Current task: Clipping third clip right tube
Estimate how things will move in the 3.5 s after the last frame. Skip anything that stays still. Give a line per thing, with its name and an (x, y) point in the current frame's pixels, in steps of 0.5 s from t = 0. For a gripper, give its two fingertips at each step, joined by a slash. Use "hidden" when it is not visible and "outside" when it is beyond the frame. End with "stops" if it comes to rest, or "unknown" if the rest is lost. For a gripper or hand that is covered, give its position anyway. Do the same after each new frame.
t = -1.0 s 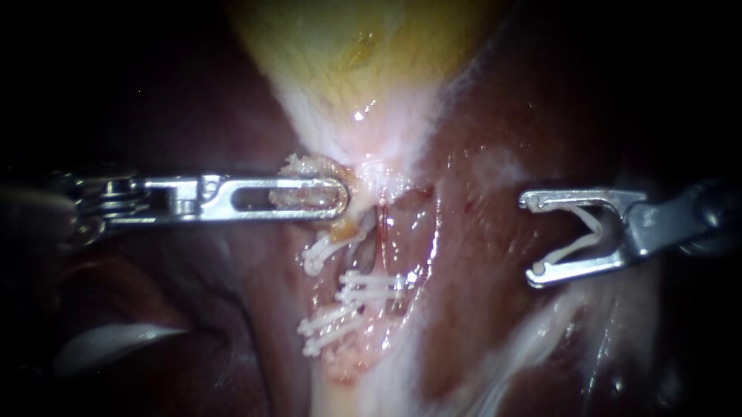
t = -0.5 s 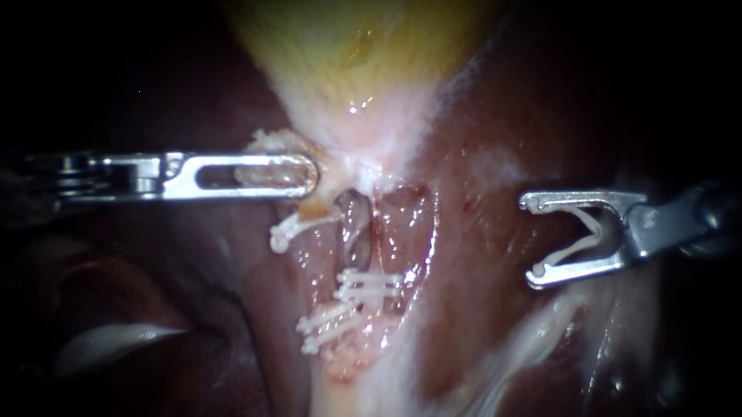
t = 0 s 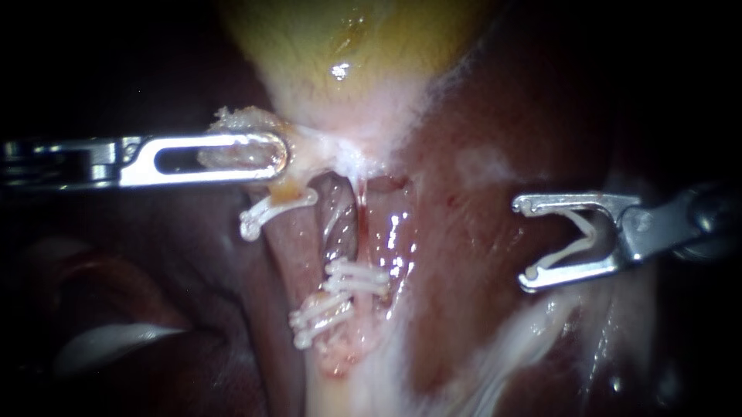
white surgical clip: (558, 239) (490, 242) (419, 228) (380, 225) (374, 232) (371, 234) (372, 224) (368, 213)
left gripper: (290, 155)/(285, 148) (294, 161)/(290, 154) (299, 167)/(294, 160) stops
right gripper: (514, 204)/(519, 283) (449, 212)/(449, 283) (383, 202)/(377, 257) (354, 200)/(342, 249) (344, 210)/(337, 257) (337, 211)/(332, 261) (333, 202)/(335, 251) (326, 202)/(326, 225)

